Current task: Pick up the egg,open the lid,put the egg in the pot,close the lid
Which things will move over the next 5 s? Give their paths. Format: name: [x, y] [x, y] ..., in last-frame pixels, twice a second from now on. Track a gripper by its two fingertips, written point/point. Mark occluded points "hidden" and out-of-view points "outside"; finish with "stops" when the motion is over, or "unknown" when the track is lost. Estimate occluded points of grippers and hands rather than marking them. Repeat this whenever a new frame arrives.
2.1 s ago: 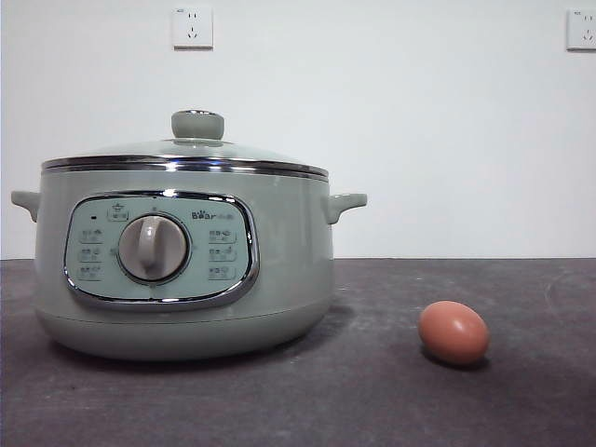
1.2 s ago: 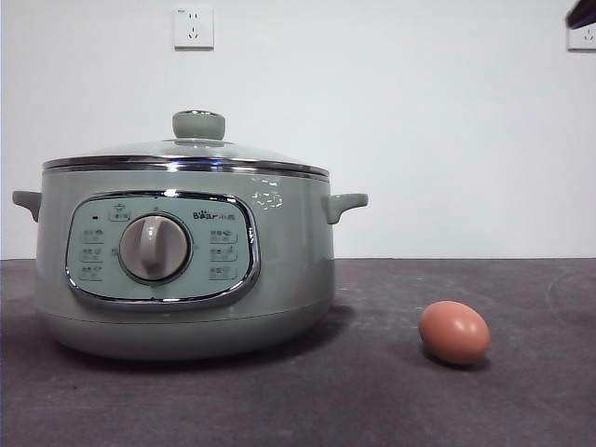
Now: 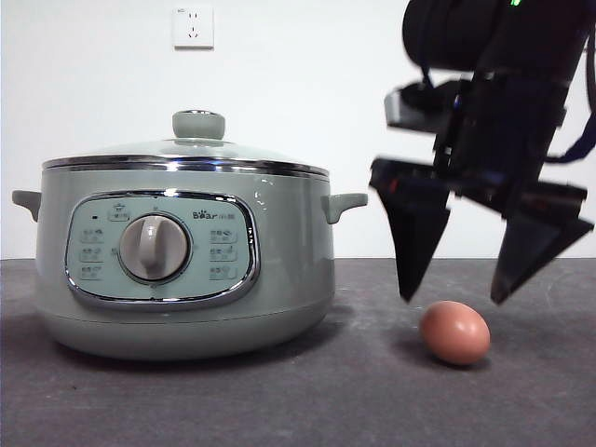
brown egg: [454, 332] [460, 321] [496, 242] [545, 134] [550, 134] [517, 119] [350, 83] [258, 96] hidden hidden hidden
glass pot lid with knob: [186, 149] [186, 149] [186, 149] [186, 149] [186, 149] [182, 126] [152, 5] hidden hidden hidden [131, 5]
left gripper: outside outside [57, 21]/[105, 9] [156, 85]/[207, 57] [176, 128]/[224, 119] [174, 104]/[222, 100] outside outside outside outside outside
right gripper: [407, 300]/[496, 302] [427, 327]/[487, 318] [459, 246]/[524, 238] [508, 135]/[579, 133] [512, 136]/[585, 132] [483, 118]/[550, 116] [321, 73]/[375, 93] [217, 145]/[260, 158] [188, 240]/[231, 246] [220, 185]/[279, 195] [332, 23]/[399, 36]

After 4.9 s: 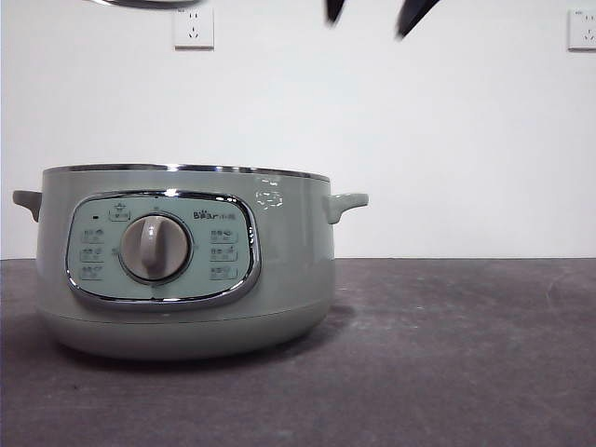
glass pot lid with knob: [121, 0] [158, 42] [189, 114] [195, 144] [189, 148] stops
left gripper: outside outside [181, 94]/[229, 89] [188, 130]/[235, 126] [183, 132]/[230, 129] [180, 135]/[231, 131] outside outside outside outside outside
right gripper: [332, 23]/[399, 36] outside outside outside outside outside outside outside [562, 7]/[594, 47] stops

